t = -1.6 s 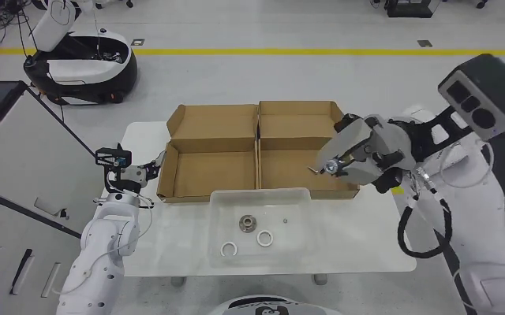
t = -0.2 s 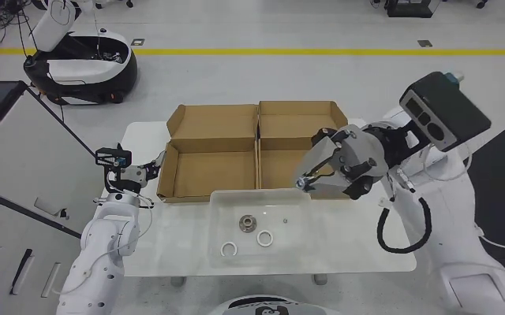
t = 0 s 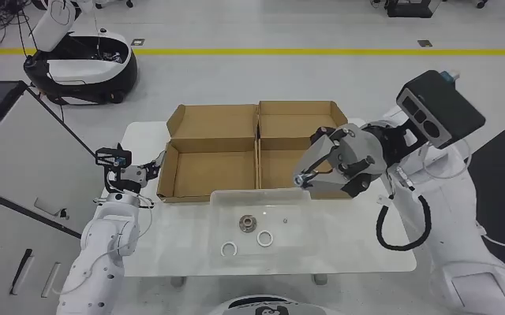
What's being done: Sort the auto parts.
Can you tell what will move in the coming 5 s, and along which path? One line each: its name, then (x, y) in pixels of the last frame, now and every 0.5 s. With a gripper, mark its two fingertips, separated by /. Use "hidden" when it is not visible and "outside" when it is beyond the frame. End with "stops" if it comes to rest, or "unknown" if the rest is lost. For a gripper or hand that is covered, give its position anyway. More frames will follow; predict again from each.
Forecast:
short silver bolt: (299, 180) (339, 173) (361, 169) (352, 163) (320, 126) (297, 94) (298, 101) (301, 124) (303, 148) (306, 172) (306, 177)
robot's right gripper: (292, 173)/(291, 172) (347, 161)/(346, 160) (348, 162)/(347, 161) (348, 162)/(347, 161) (311, 120)/(311, 119) (297, 90)/(297, 90) (300, 97)/(300, 97) (307, 124)/(307, 123) (303, 151)/(303, 151) (307, 169)/(308, 169) (307, 175)/(311, 167)

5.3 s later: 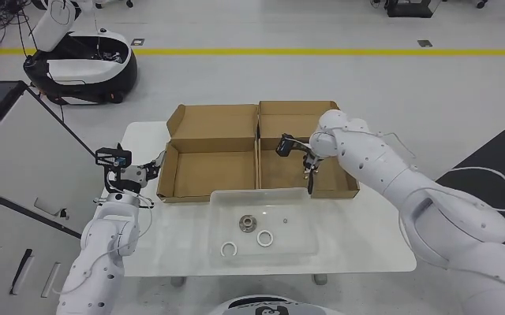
robot's right gripper: (306, 172)/(312, 160) (298, 160)/(309, 129) (293, 170)/(303, 124) (286, 205)/(287, 153) (284, 224)/(283, 179) (288, 225)/(287, 200) (292, 229)/(290, 204) (289, 228)/(286, 204) stops

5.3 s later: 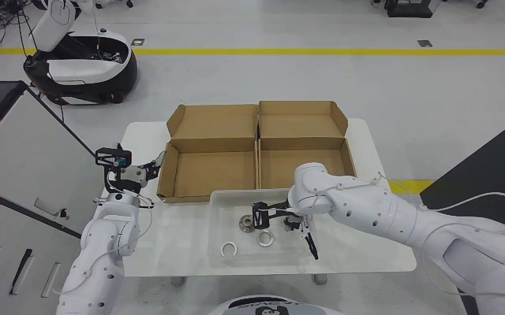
silver socket-head bolt: (285, 220) (285, 220) (285, 220) hidden hidden hidden (271, 197) (270, 201) (270, 206) (273, 196) (302, 157)
robot's right gripper: (289, 229)/(286, 207) (289, 227)/(287, 209) (289, 227)/(287, 211) (289, 219)/(289, 219) (290, 209)/(290, 209) (287, 196)/(286, 196) (282, 196)/(282, 196) (275, 202)/(275, 201) (275, 207)/(275, 207) (276, 198)/(276, 198) (298, 161)/(298, 160)

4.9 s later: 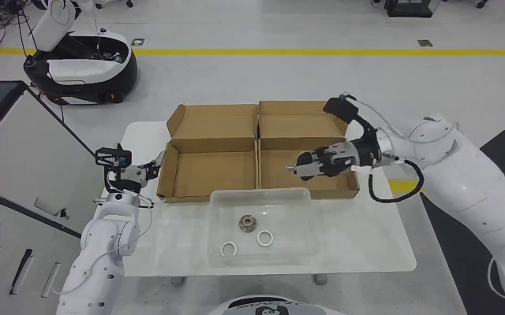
silver socket-head bolt: (291, 168) (344, 115) (444, 77) (370, 117) (359, 122) (348, 128) (337, 133) (376, 116) (314, 129) (365, 115) (346, 111)
robot's right gripper: (293, 171)/(292, 171) (340, 124)/(340, 124) (437, 90)/(436, 90) (365, 127)/(364, 127) (351, 132)/(349, 132) (332, 138)/(331, 138) (333, 143)/(332, 143) (369, 130)/(368, 130) (312, 139)/(311, 139) (359, 128)/(358, 128) (343, 123)/(341, 123)

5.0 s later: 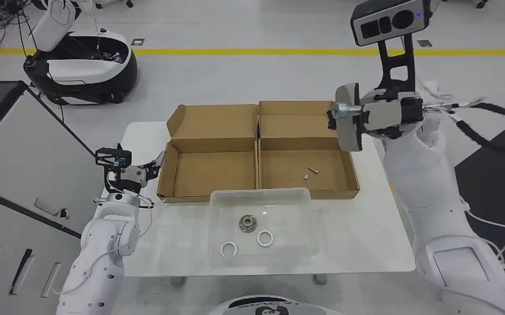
silver socket-head bolt: (346, 111) (340, 116) (337, 115) (324, 117) (309, 108) (303, 118) (305, 145) (310, 165) (314, 176) stops
robot's right gripper: (343, 123)/(341, 123) (337, 128)/(335, 128) (337, 128)/(335, 128) (308, 127)/(308, 127) (315, 111)/(315, 111) (301, 117)/(301, 117) (308, 150)/(308, 150) (310, 165)/(311, 165) (314, 175)/(314, 175) (308, 170)/(319, 172) (295, 134)/(318, 141)

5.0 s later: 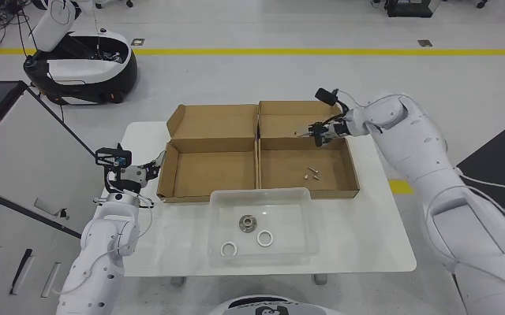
robot's left gripper: (116, 147)/(167, 153) (116, 147)/(167, 153) (116, 147)/(167, 153) (116, 147)/(167, 153) (138, 117)/(189, 139) (173, 98)/(217, 135) (227, 106)/(253, 157) (246, 139)/(261, 191) (245, 168)/(251, 219) (244, 188)/(247, 238) (255, 193)/(256, 243)
robot's right gripper: (295, 134)/(318, 141) (311, 127)/(318, 138) (390, 132)/(357, 148) (395, 133)/(359, 148) stops

